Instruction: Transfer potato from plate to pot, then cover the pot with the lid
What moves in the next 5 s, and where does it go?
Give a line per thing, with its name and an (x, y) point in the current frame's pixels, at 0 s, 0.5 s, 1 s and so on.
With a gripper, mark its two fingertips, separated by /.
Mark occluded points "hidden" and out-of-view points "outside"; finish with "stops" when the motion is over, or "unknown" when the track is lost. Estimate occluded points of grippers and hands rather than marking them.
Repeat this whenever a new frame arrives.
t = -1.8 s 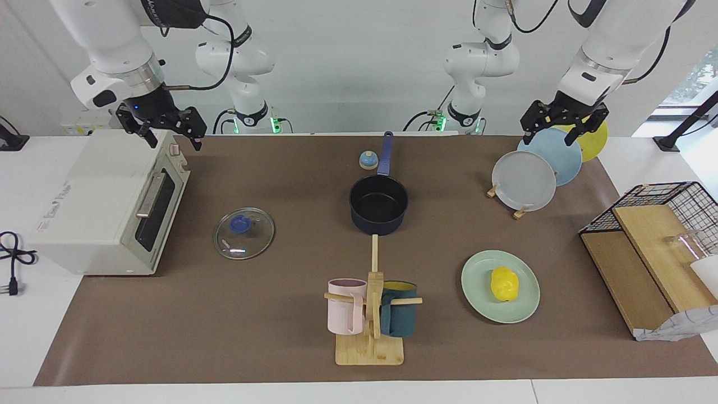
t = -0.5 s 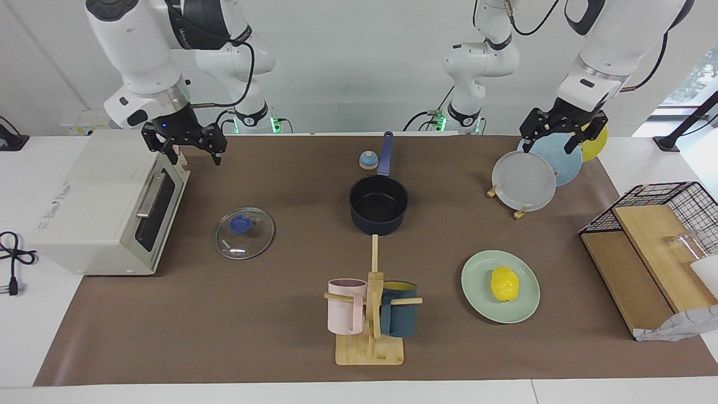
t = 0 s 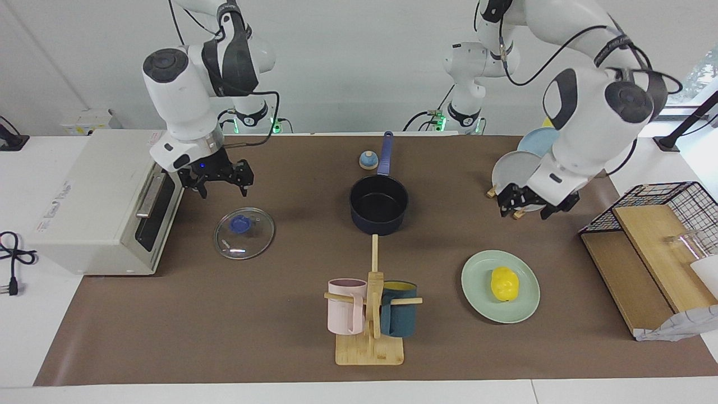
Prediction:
yellow potato: (505, 284) (505, 284) (505, 285) (506, 286) (508, 285) (515, 236) (478, 216) (433, 205) (389, 194) (381, 196) (379, 199)
glass lid with blue knob: (245, 233) (245, 233) (245, 233) (245, 233) (245, 233) (244, 233) (240, 217) (236, 197) (233, 177) stops
robot's left gripper: (503, 231)/(539, 233) (498, 280)/(532, 281) (497, 288)/(532, 289) (493, 289)/(526, 290) (497, 289)/(520, 290) (505, 237)/(530, 238) (447, 177)/(473, 178) (382, 181)/(405, 182) (372, 195)/(393, 197) (368, 204)/(388, 205) (368, 205)/(388, 207)
robot's right gripper: (211, 205)/(247, 203) (221, 218)/(254, 216) (224, 224)/(257, 221) (218, 224)/(250, 221) (226, 227)/(257, 223) (228, 229)/(255, 225) (231, 229)/(253, 226) (227, 217)/(250, 213) (218, 173)/(245, 168) stops

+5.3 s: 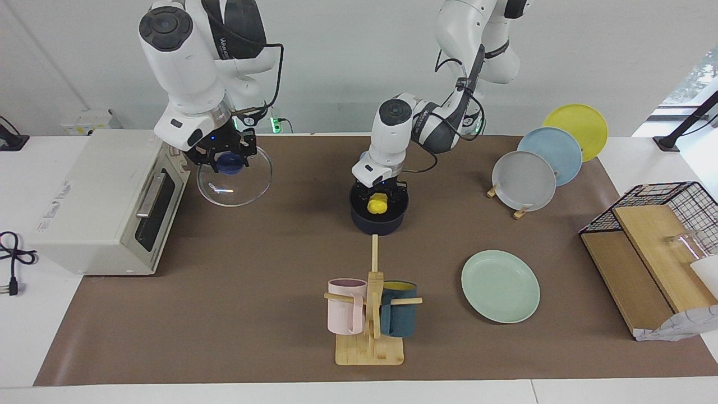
glass lid with blue knob: (234, 176) (234, 176) (234, 176) (234, 176) (262, 178) (344, 183) (376, 192) stops
robot's left gripper: (366, 206)/(386, 207) (365, 205)/(384, 207) (366, 204)/(385, 206) (363, 200)/(392, 203) (416, 185)/(452, 186) (508, 173)/(546, 173) (521, 164)/(557, 161) (519, 155)/(555, 153) stops
robot's right gripper: (218, 170)/(245, 165) (218, 169)/(245, 165) (218, 169)/(245, 165) (218, 169)/(245, 165) (231, 173)/(258, 168) (331, 175)/(355, 173) (371, 186)/(393, 183) (372, 187)/(393, 184) (370, 190)/(391, 187) stops

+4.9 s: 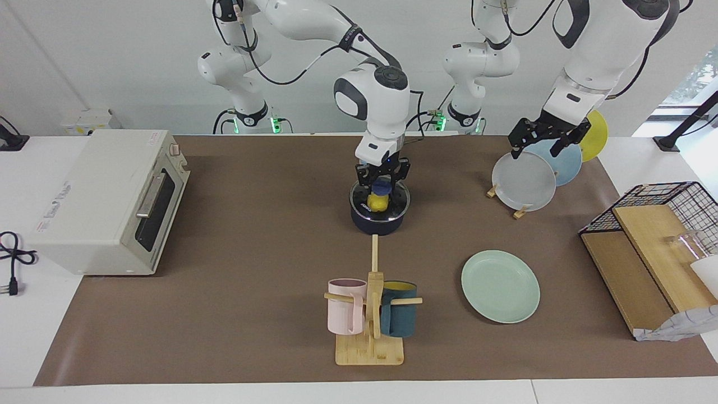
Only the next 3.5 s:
robot's right gripper: (370, 194)/(391, 190) (363, 193)/(392, 189) (358, 186)/(390, 183) (288, 166)/(327, 166) (189, 143)/(230, 143) (171, 142)/(212, 144) (166, 146)/(207, 149) (164, 149)/(205, 151)

